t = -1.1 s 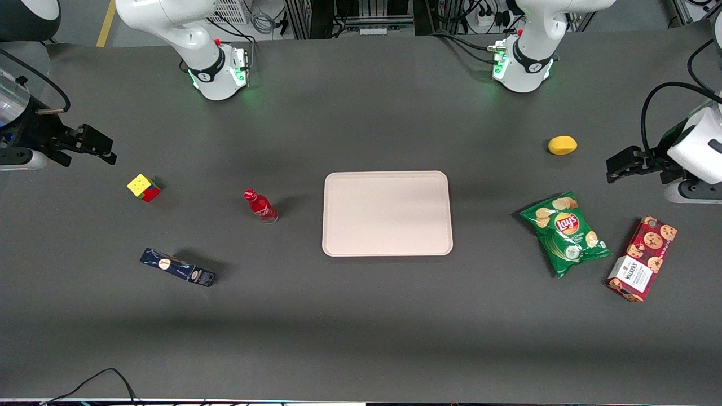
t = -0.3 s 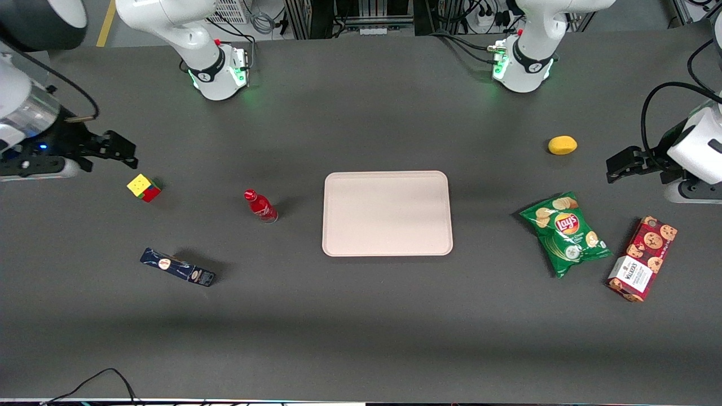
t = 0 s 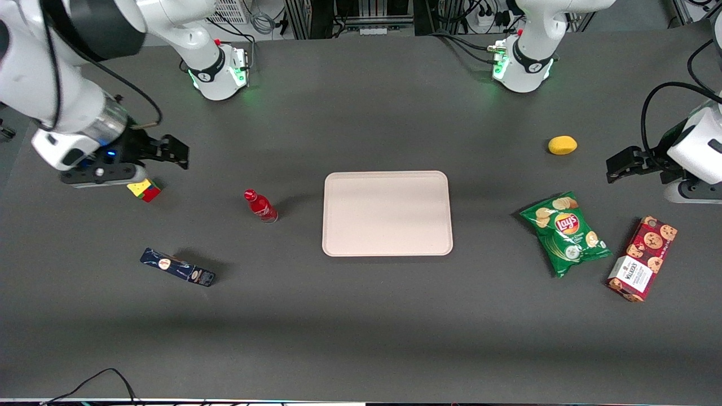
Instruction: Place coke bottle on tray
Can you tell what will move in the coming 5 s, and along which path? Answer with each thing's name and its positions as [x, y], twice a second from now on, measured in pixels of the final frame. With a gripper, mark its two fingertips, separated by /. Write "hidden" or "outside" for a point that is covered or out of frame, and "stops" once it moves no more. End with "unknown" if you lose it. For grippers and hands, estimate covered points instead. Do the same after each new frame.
red coke bottle: [261, 206] [261, 206] [261, 206] [261, 206] [261, 207] [262, 207] [262, 207] [261, 206] [258, 204] [255, 201] [273, 196]
gripper: [145, 169]/[186, 166] [207, 182]/[243, 179] [226, 194]/[259, 191] [234, 202]/[266, 199] [241, 199]/[272, 196] [240, 200]/[269, 197] [249, 201]/[263, 199] [249, 200]/[260, 199] [240, 198]/[251, 196] [230, 192]/[242, 191] [248, 181]/[262, 180]

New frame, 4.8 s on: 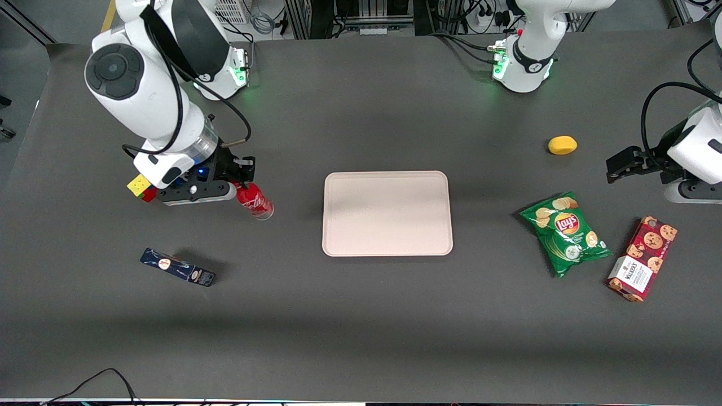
red coke bottle: [254, 200] [292, 192] [336, 188] [344, 203] [346, 206] stops
gripper: [234, 187]/[247, 186] [275, 177]/[289, 177] [323, 177]/[336, 177] [336, 196]/[349, 196] [342, 205]/[354, 205] [341, 205]/[353, 206] [326, 206]/[360, 209] [267, 209]/[306, 209] [187, 195]/[227, 193] [129, 160]/[167, 160] [113, 156]/[150, 155]

